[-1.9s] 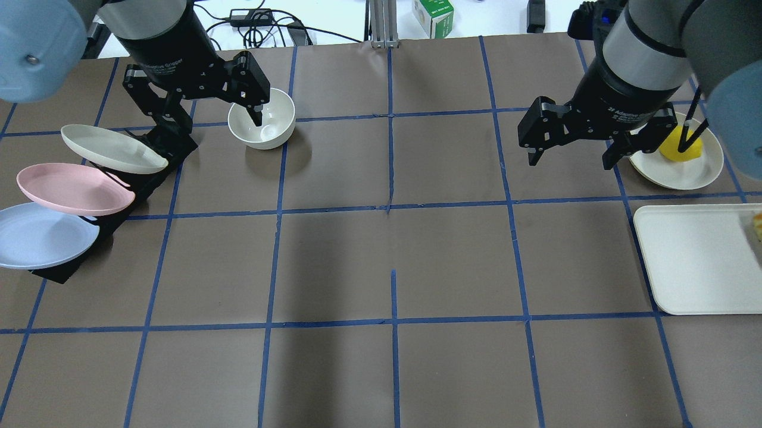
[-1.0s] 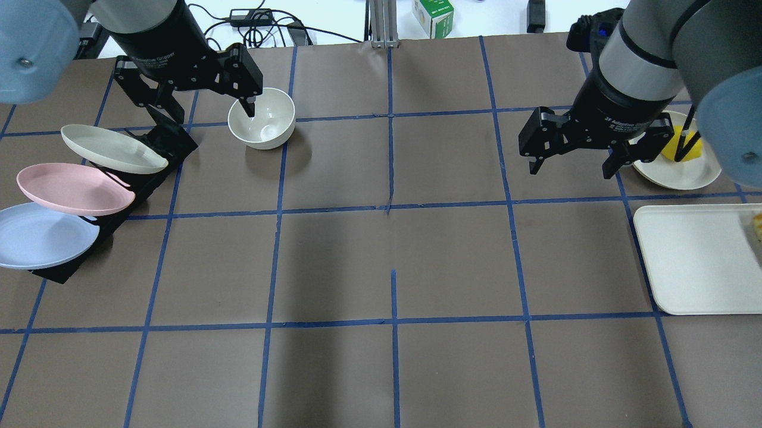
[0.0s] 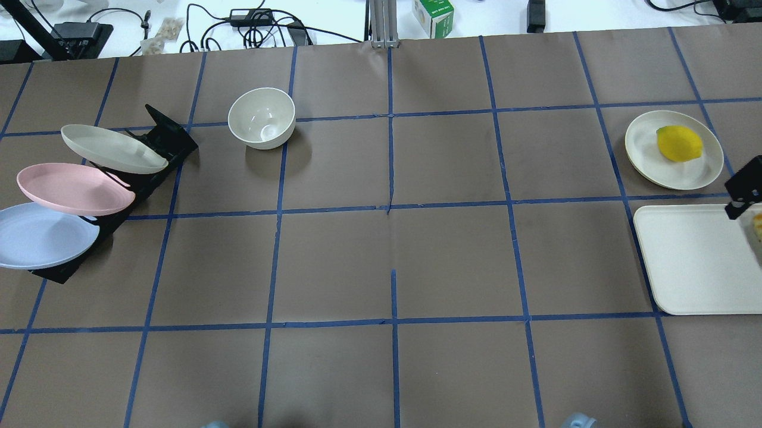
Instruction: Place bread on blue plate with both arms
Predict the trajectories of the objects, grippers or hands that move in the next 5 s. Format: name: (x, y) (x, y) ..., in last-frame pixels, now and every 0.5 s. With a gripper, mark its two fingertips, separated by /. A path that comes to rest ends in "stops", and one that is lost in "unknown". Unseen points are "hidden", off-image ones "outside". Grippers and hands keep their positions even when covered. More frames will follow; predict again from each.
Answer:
blue plate: (43, 235) (43, 235) (43, 235) (43, 235) (43, 235) (41, 235) (37, 234) (21, 231) hidden (1, 139) (144, 104)
striped bread roll: (760, 227) (760, 227) (760, 227) (760, 227) (760, 227) (760, 226) (760, 218) (751, 209) (718, 196) (670, 194) (631, 194)
robot's left gripper: outside outside outside outside outside outside outside outside outside outside (90, 132)/(90, 132)
robot's right gripper: (733, 213)/outside outside outside outside outside outside outside (757, 212)/outside (716, 195)/(723, 195) (670, 192)/(676, 192) (626, 193)/(632, 193)

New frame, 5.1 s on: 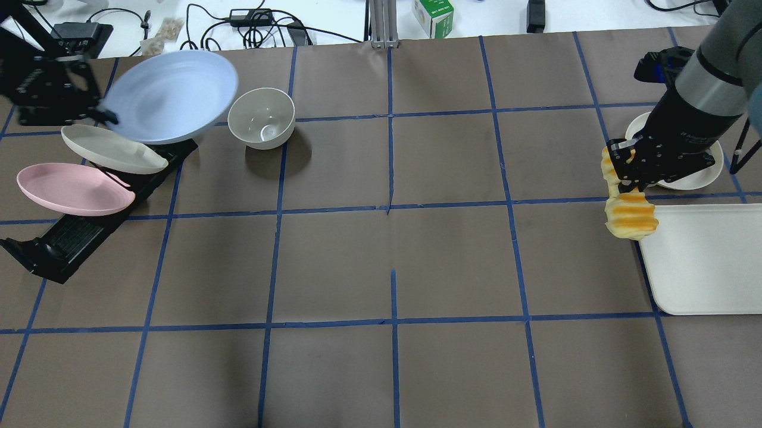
blue plate: (170, 97) (337, 149) (383, 184) (399, 203) stops
striped bread roll: (626, 194) (611, 193) (589, 185) (542, 178) (478, 175) (428, 190) (403, 203) stops
robot's left gripper: (123, 128)/(123, 128) (297, 165)/(297, 165) (352, 206)/(352, 206) (353, 210)/(358, 209) (312, 181)/(343, 166) (234, 151)/(285, 132) (178, 156)/(240, 139) (163, 162)/(230, 144) (164, 170)/(230, 153) (165, 171)/(231, 154) (161, 165)/(227, 152)
robot's right gripper: (623, 193)/(630, 193) (608, 192)/(614, 193) (594, 185)/(601, 186) (539, 174)/(545, 175) (476, 165)/(481, 165) (422, 179)/(427, 180) (399, 196)/(403, 196) (388, 201)/(402, 201) (376, 189)/(418, 191) (420, 155)/(467, 158) (507, 146)/(567, 155)

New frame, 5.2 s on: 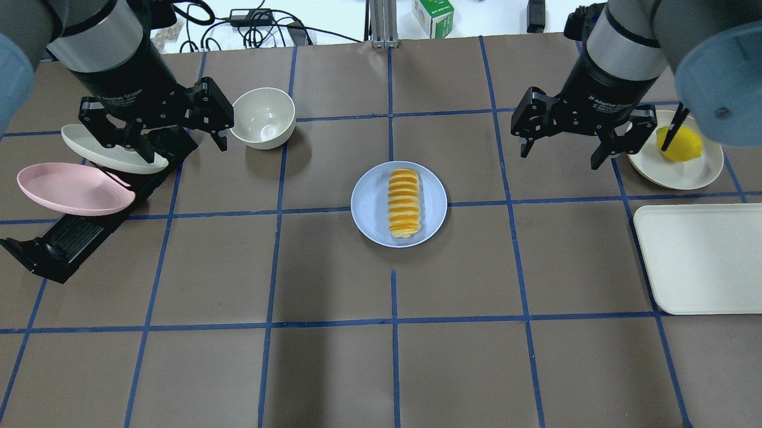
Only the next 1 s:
robot's right gripper: (524, 154)/(588, 164) (544, 155)/(614, 165) (545, 157)/(615, 166)

